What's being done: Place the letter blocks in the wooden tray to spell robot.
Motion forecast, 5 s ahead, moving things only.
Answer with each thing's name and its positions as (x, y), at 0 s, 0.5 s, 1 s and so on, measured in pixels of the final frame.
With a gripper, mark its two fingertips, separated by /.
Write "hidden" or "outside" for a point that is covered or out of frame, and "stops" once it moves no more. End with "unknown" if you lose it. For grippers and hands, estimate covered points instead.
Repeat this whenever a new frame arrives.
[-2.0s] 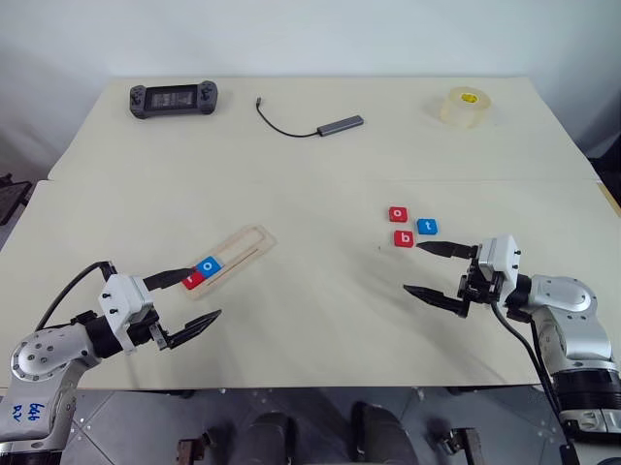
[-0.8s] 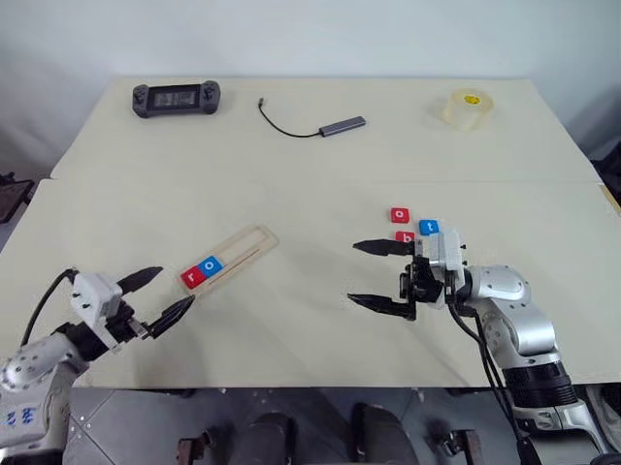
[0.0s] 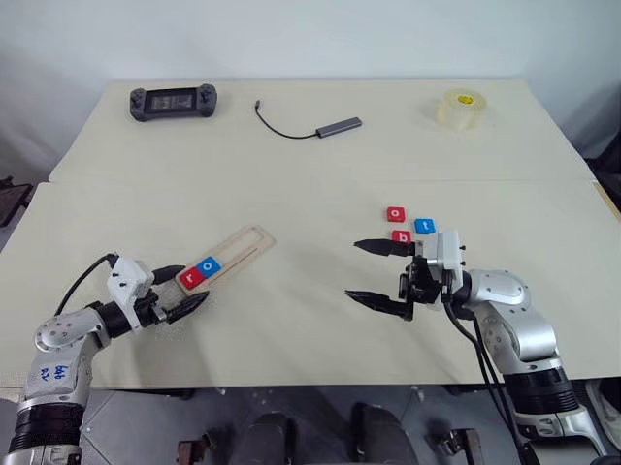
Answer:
wooden tray: (226, 262) (233, 262) (348, 291) stops
red letter r block: (191, 279) (199, 278) (310, 287) stops
blue letter o block: (208, 267) (215, 266) (330, 287) stops
red letter b block: (404, 238) (404, 238) (404, 238) (404, 238) (404, 238) (404, 238) (404, 238) (404, 238) (404, 237) (405, 234) (435, 264)
left gripper: (186, 266)/(210, 292) (192, 267)/(215, 293) (310, 270)/(313, 308) (280, 264)/(286, 304) (255, 259)/(266, 302) (252, 255)/(268, 298) (254, 252)/(271, 295) (255, 250)/(273, 292) (258, 251)/(276, 294) (262, 254)/(280, 297) (272, 265)/(287, 308)
right gripper: (353, 243)/(344, 292) (365, 240)/(355, 288) (440, 274)/(421, 316) (493, 284)/(461, 315) (517, 269)/(478, 293) (471, 210)/(436, 230) (449, 211)/(415, 227) (427, 211)/(394, 223) (420, 219)/(395, 229) (415, 231)/(397, 239) (446, 262)/(426, 269)

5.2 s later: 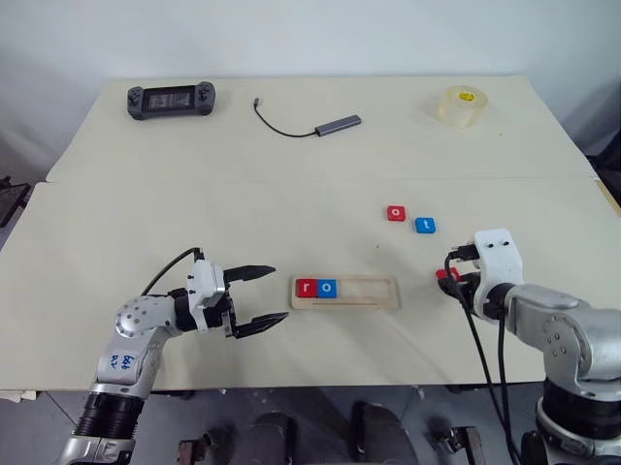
red letter b block: (447, 276) (445, 280) (444, 279) (435, 278) (385, 286) (354, 289) stops
left gripper: (277, 269)/(289, 313) (280, 268)/(291, 314) (280, 270)/(289, 318) (282, 271)/(291, 319) (281, 268)/(292, 316) (281, 269)/(292, 316) (280, 274)/(292, 322) (280, 274)/(292, 322) (276, 269)/(288, 317) (254, 255)/(270, 301) (244, 252)/(262, 295)
right gripper: (458, 275)/(438, 281) (453, 275)/(427, 297) (446, 265)/(441, 301) (432, 267)/(433, 288) (383, 274)/(384, 296) (351, 276)/(352, 300) (345, 269)/(344, 305) (354, 272)/(354, 288) (370, 266)/(370, 272) (416, 248)/(407, 266) (490, 261)/(459, 287)

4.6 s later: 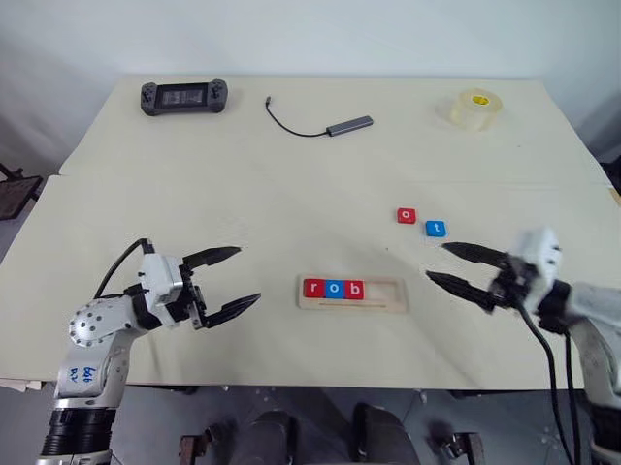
red letter o block: (399, 214) (399, 214) (399, 214) (399, 214) (395, 212) (391, 200) (430, 264) (438, 271) (441, 273) (443, 273) (441, 279)
left gripper: (242, 249)/(261, 294) (245, 252)/(263, 296) (250, 256)/(267, 300) (253, 258)/(271, 303) (254, 258)/(273, 304) (260, 259)/(278, 304) (268, 261)/(282, 305) stops
right gripper: (441, 245)/(425, 271) (502, 265)/(467, 291) (475, 232)/(440, 253) (432, 211)/(399, 225) (409, 207)/(383, 216) (402, 197)/(381, 203) (441, 263)/(420, 269) (460, 258)/(432, 279) (456, 250)/(441, 285) (448, 246)/(446, 285) (446, 263)/(447, 292)

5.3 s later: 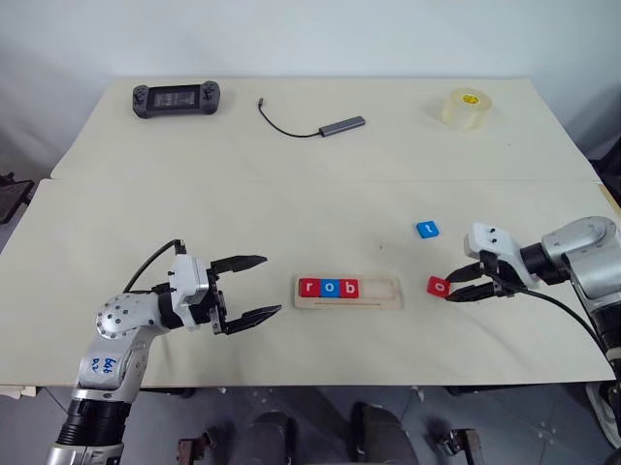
red letter o block: (439, 287) (438, 297) (431, 284) (418, 295) (415, 295) (417, 293) (415, 285) (376, 288) stops
left gripper: (268, 259)/(282, 306) (269, 259)/(283, 306) (268, 261)/(283, 307) (270, 259)/(284, 305) (271, 263)/(284, 311) (274, 276)/(282, 327) (272, 272)/(283, 322) (271, 270)/(283, 319) (271, 270)/(284, 319) (271, 269)/(284, 318) (271, 262)/(285, 310)
right gripper: (445, 280)/(445, 298) (445, 291)/(443, 309) (441, 280)/(426, 307) (431, 291)/(422, 321) (430, 278)/(428, 315) (417, 277)/(417, 304) (416, 275)/(416, 296) (377, 275)/(376, 300) (375, 265)/(375, 303) (418, 264)/(412, 291) (457, 250)/(437, 272)

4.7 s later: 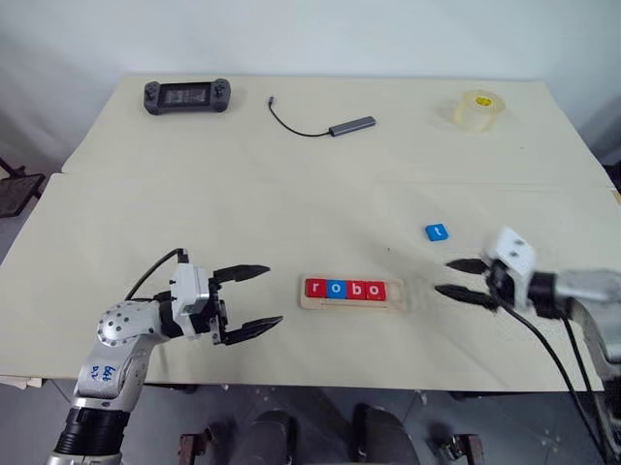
blue letter t block: (430, 230) (430, 230) (430, 230) (429, 232) (442, 266) (440, 284) (433, 284) (424, 279) (417, 276) stops
left gripper: (271, 268)/(283, 317) (272, 258)/(286, 305) (273, 252)/(289, 298) (275, 253)/(291, 299) (283, 255)/(296, 302) (283, 257)/(295, 303) (278, 259)/(289, 306) stops
right gripper: (445, 264)/(435, 288) (465, 241)/(439, 261) (462, 224)/(430, 240) (442, 227)/(420, 236) (453, 261)/(431, 269) (458, 275)/(429, 287) (450, 265)/(437, 291) (436, 265)/(434, 287) (423, 262)/(427, 285) (409, 252)/(421, 292) (409, 264)/(417, 285)

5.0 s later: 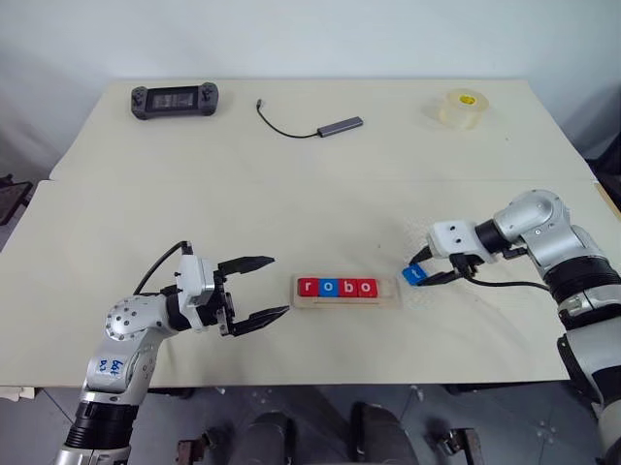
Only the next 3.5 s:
blue letter t block: (414, 274) (406, 280) (398, 287) (391, 288) stops
left gripper: (275, 260)/(289, 306) (276, 260)/(290, 308) (278, 260)/(292, 310) (279, 263)/(292, 312) (279, 262)/(293, 311) (275, 263)/(289, 311) (268, 264)/(282, 312) (255, 264)/(268, 309)
right gripper: (409, 264)/(417, 285) (404, 270)/(408, 291) (398, 276)/(400, 298) (393, 272)/(396, 306) (400, 276)/(402, 300) (411, 276)/(410, 292) (419, 268)/(415, 291) (431, 261)/(421, 296)

